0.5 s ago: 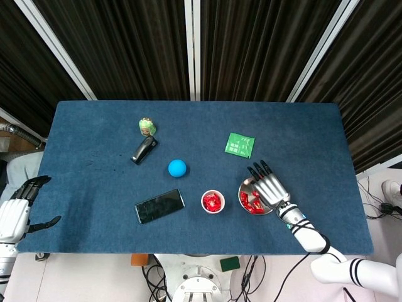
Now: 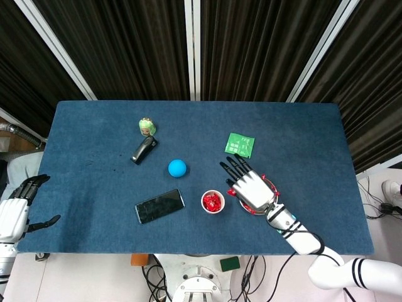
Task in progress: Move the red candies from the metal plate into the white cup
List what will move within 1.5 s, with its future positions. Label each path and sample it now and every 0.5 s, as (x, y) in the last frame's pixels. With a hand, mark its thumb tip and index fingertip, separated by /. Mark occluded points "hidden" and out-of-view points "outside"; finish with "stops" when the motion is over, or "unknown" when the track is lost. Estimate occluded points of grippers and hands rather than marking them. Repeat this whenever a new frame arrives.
red wrapped candy: (232, 192) hidden (214, 201) (214, 201)
right robot hand: (227, 182)/(220, 163) (209, 196)/(200, 179) (222, 192)/(212, 179) (308, 193)/(308, 163)

